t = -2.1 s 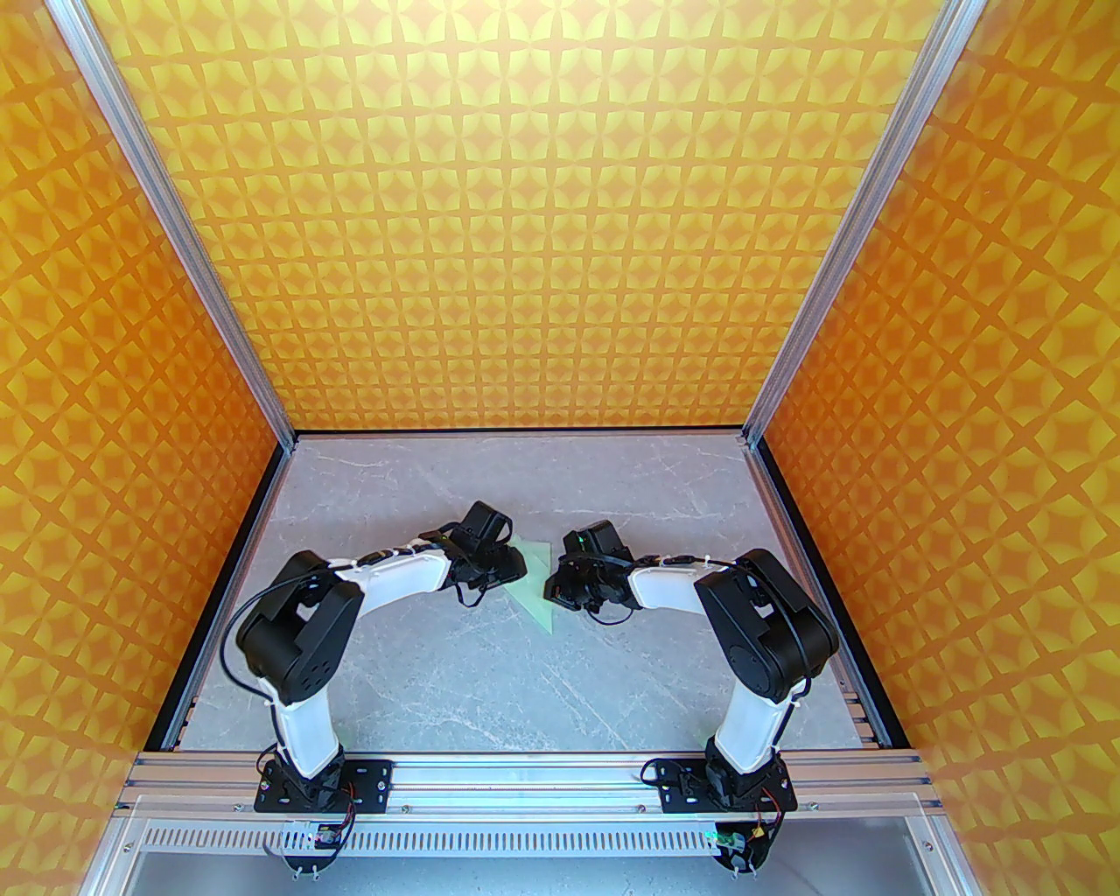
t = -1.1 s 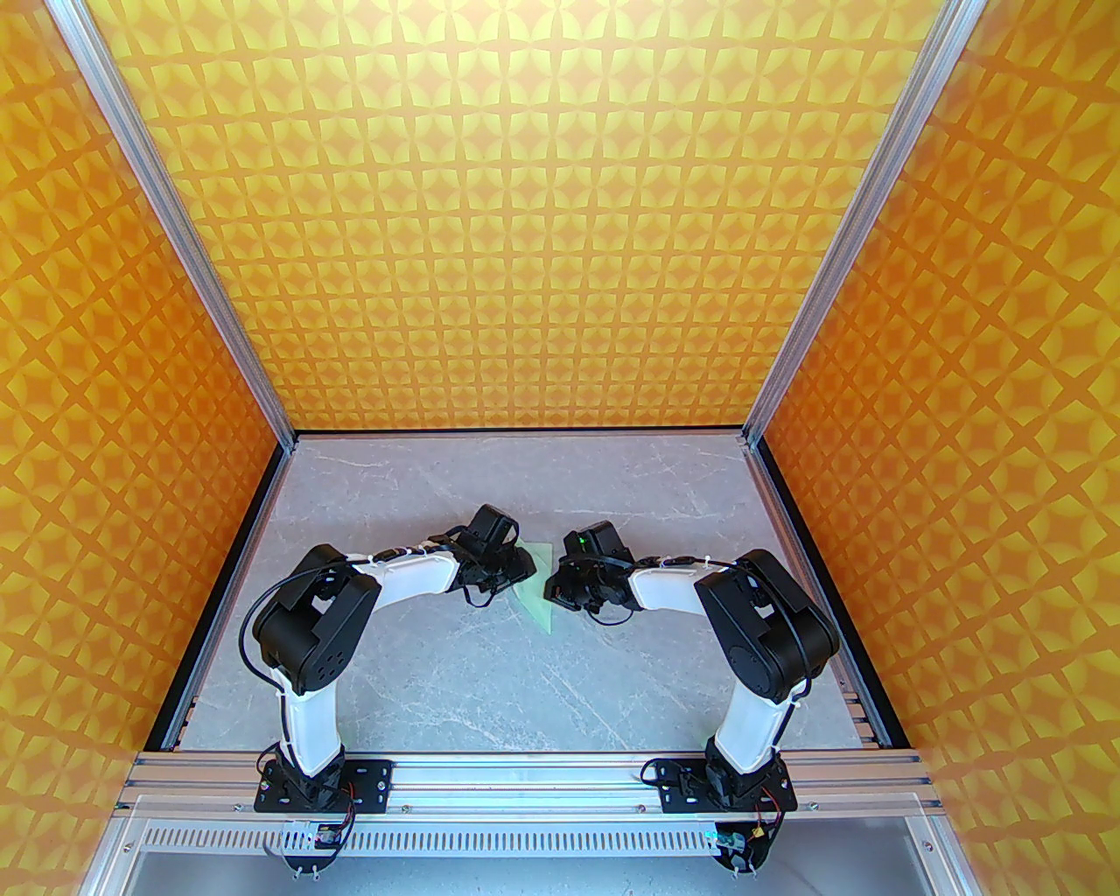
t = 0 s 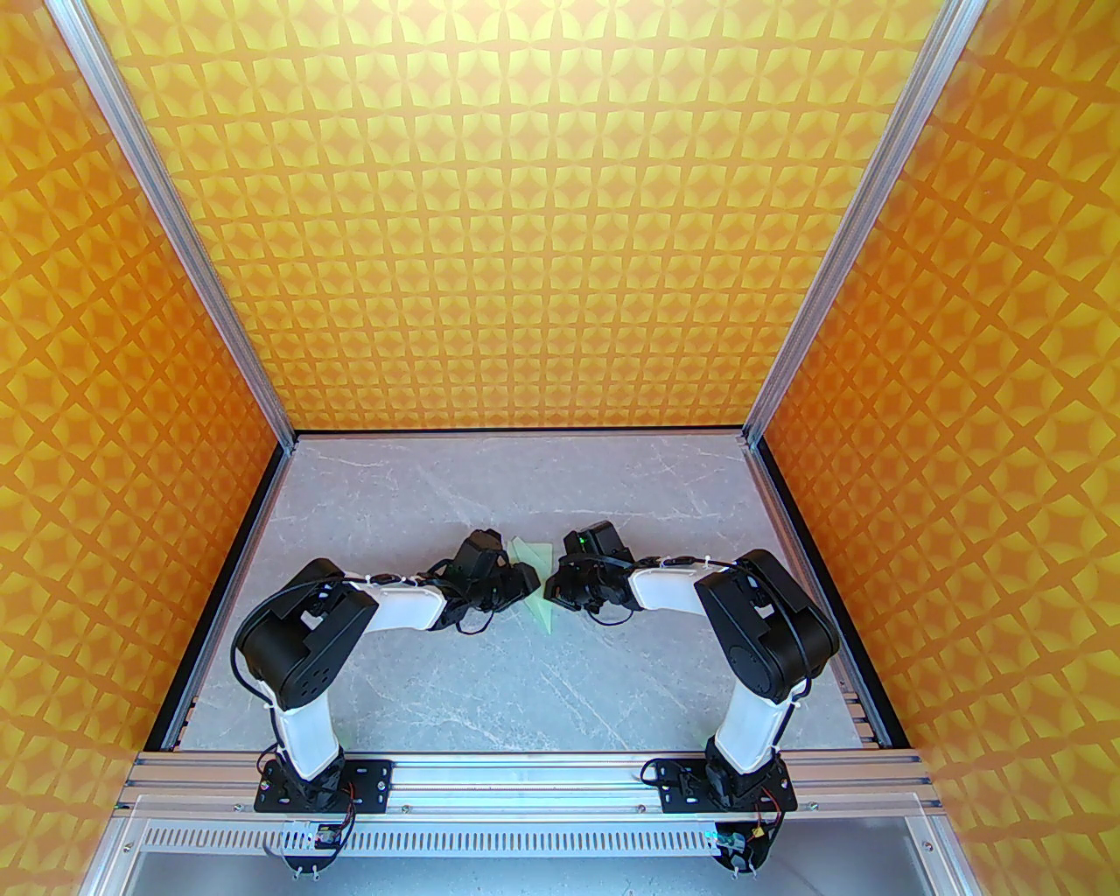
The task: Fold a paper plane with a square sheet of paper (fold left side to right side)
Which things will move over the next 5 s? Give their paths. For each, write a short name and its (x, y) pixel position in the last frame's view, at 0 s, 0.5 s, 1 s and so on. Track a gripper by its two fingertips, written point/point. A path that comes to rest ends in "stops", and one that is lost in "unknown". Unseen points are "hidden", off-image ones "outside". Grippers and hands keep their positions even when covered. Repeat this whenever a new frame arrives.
left gripper: (534, 576)/(534, 581) (535, 576)/(535, 581) (541, 573)/(541, 578) (543, 572)/(543, 577) (554, 572)/(554, 578) (588, 569)/(588, 575) (609, 571)/(609, 578) (589, 576)/(589, 583) (546, 579)/(546, 585) (504, 583)/(504, 588) (507, 583)/(507, 588)
right gripper: (548, 588)/(548, 593) (548, 590)/(548, 595) (550, 592)/(550, 597) (563, 584)/(563, 589) (590, 571)/(590, 577) (614, 570)/(612, 576) (625, 570)/(623, 577) (607, 573)/(606, 579) (575, 576)/(574, 583) (543, 579)/(543, 586) (532, 585)/(532, 591)

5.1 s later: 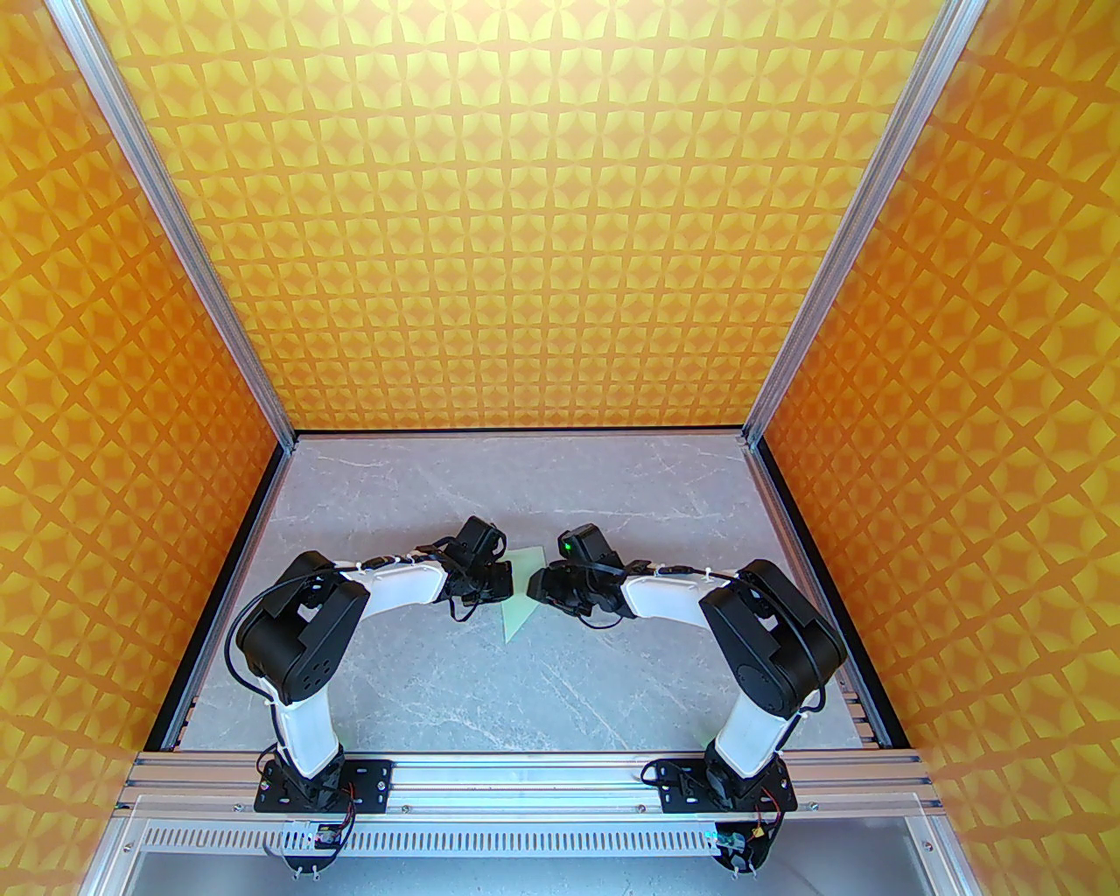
left gripper: (507, 583)/(507, 588) (509, 584)/(509, 589) (509, 584)/(509, 590) (509, 584)/(509, 590) (511, 588)/(511, 593) (513, 594)/(513, 599) (515, 600)/(515, 605) (519, 607)/(519, 612) (526, 619)/(526, 624) (531, 630)/(531, 635) (529, 640)/(529, 645)

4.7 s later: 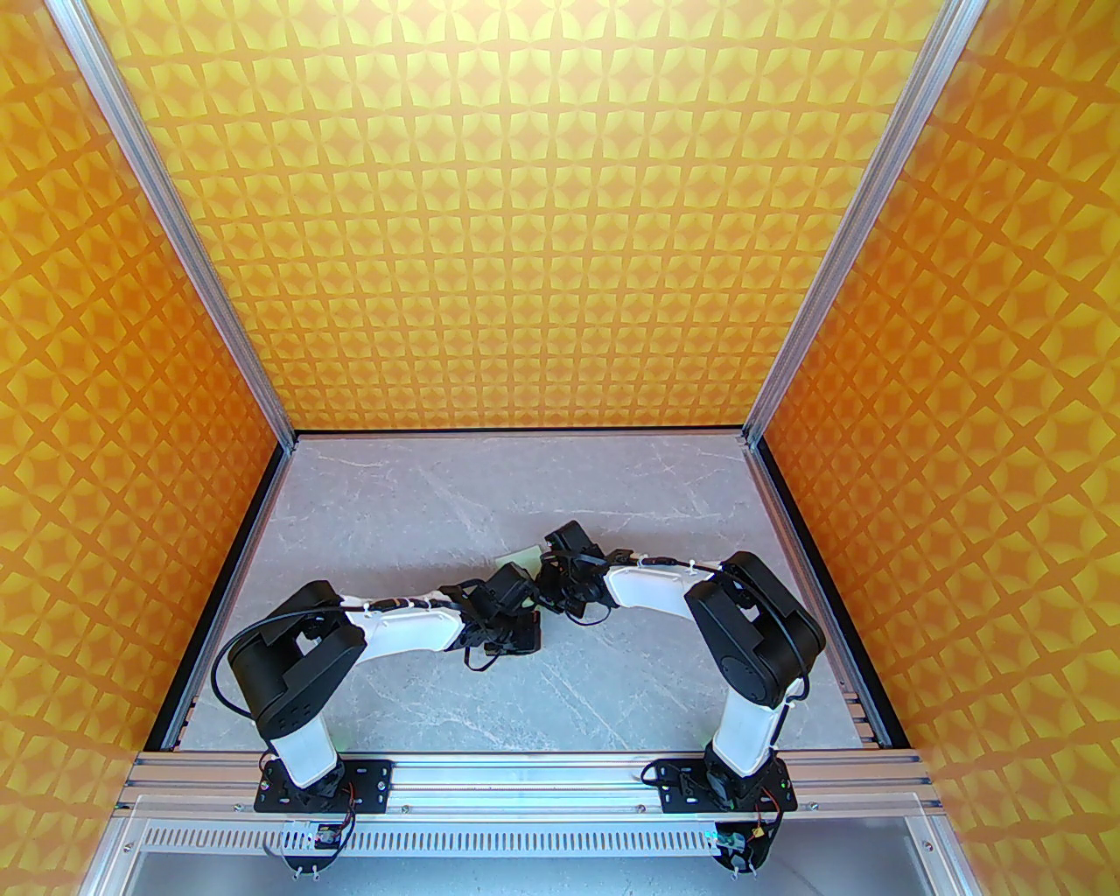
left gripper: (532, 633)/(532, 639) (528, 644)/(528, 649) (509, 607)/(509, 612) (518, 597)/(518, 602) (522, 594)/(522, 600) (525, 593)/(525, 599) (525, 593)/(525, 599) (525, 593)/(525, 599) (524, 591)/(525, 597) (529, 583)/(531, 589) (525, 582)/(526, 589)
right gripper: (535, 590)/(535, 595) (535, 588)/(535, 594) (534, 586)/(534, 591) (534, 585)/(534, 590) (534, 582)/(534, 588) (534, 576)/(534, 582) (532, 568)/(532, 575) stops

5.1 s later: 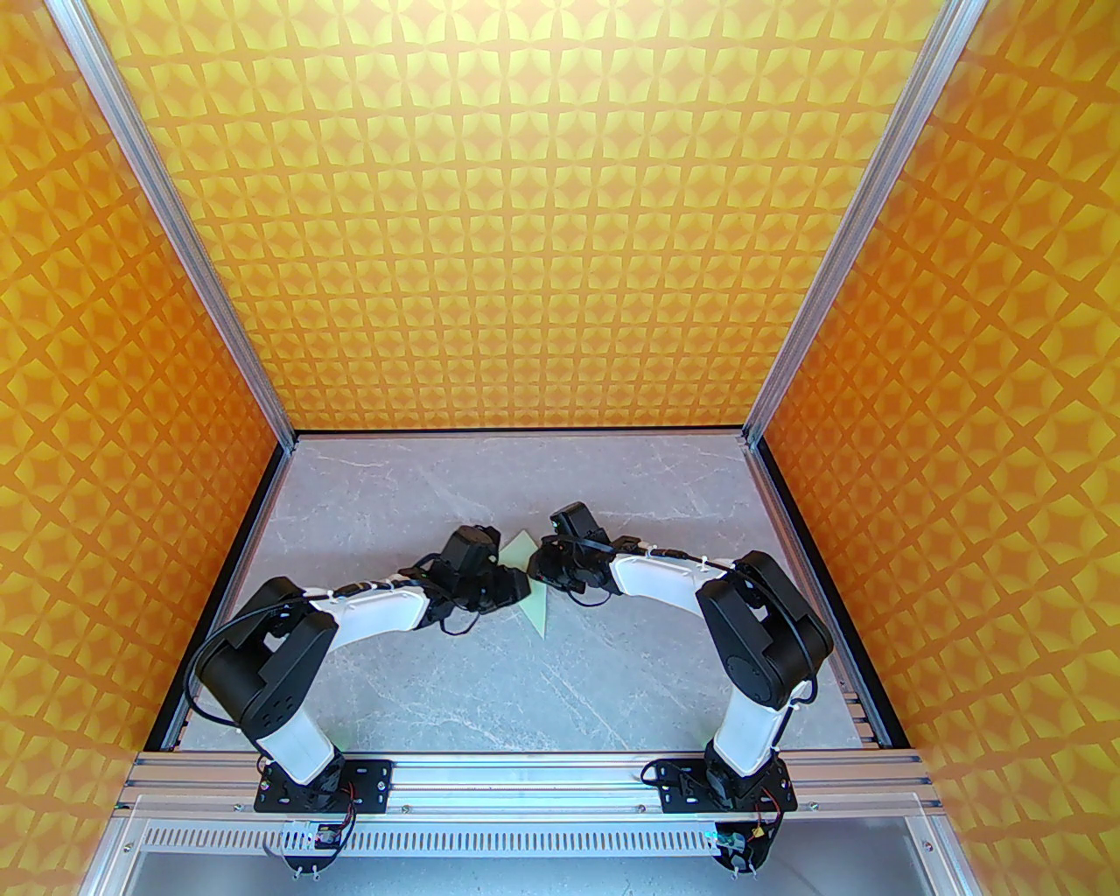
right gripper: (530, 567)/(530, 572) (538, 576)/(538, 581) (545, 583)/(545, 588) (546, 584)/(546, 590) (543, 574)/(543, 580) (535, 567)/(535, 574) (533, 565)/(533, 572) (531, 564)/(531, 571) stops

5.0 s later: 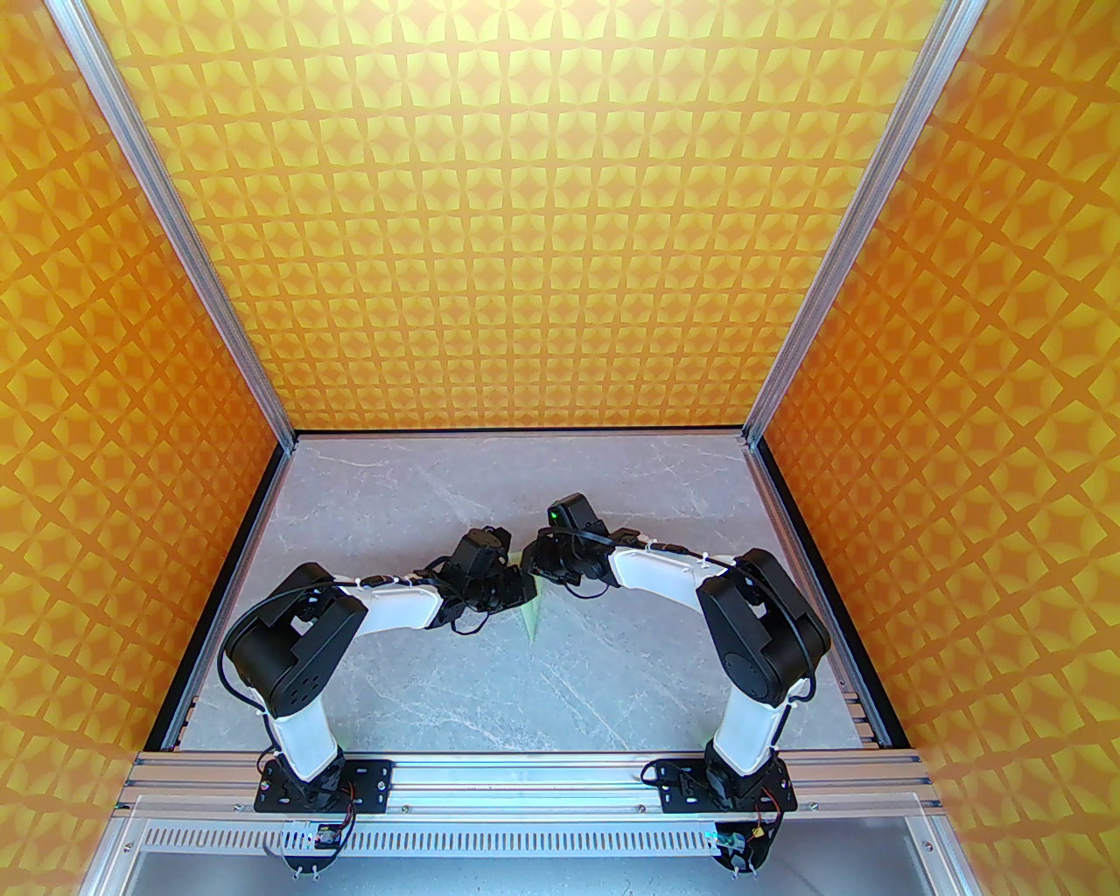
right gripper: (525, 560)/(525, 567) (532, 567)/(532, 574) (532, 604)/(532, 611) (529, 613)/(529, 620) (527, 623)/(527, 630) (539, 621)/(539, 632) (537, 618)/(537, 628) (534, 621)/(534, 630) (531, 622)/(532, 631) stops

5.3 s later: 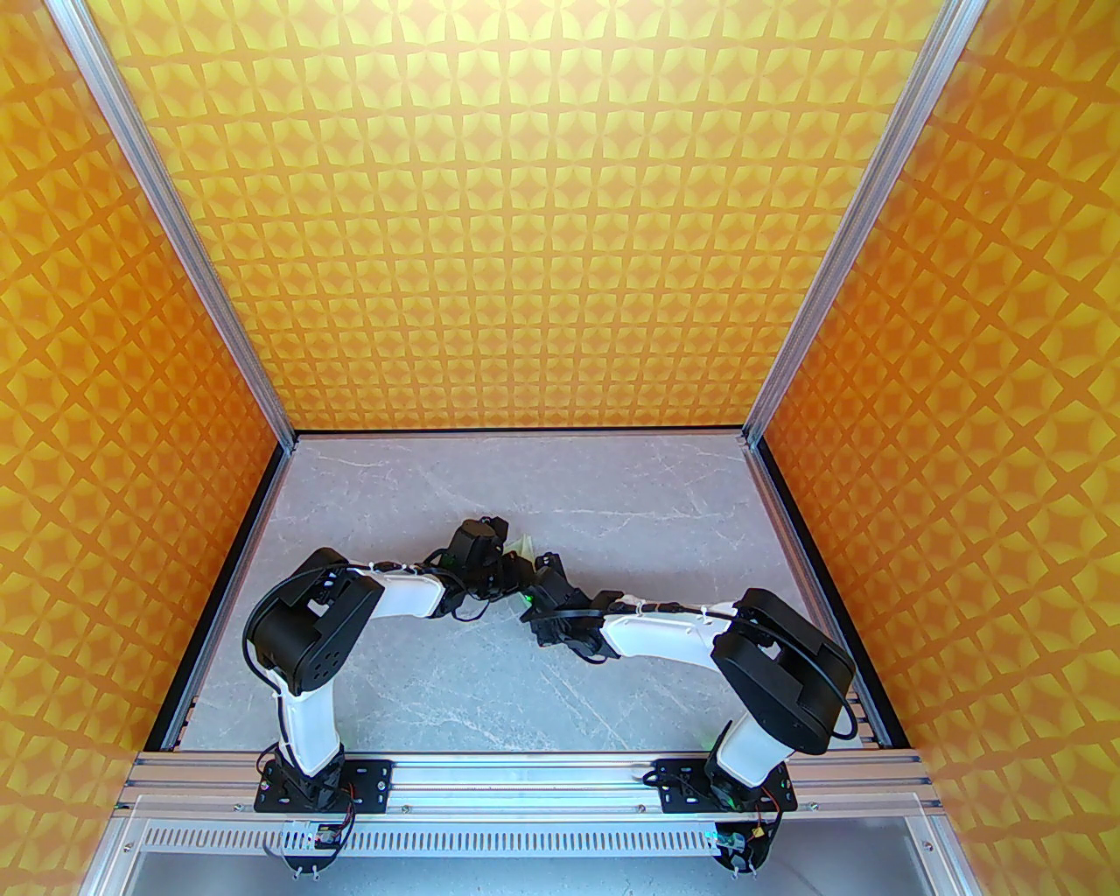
right gripper: (521, 618)/(534, 625) (520, 618)/(534, 625) (523, 616)/(534, 623) (528, 612)/(536, 620) (533, 609)/(537, 617) stops

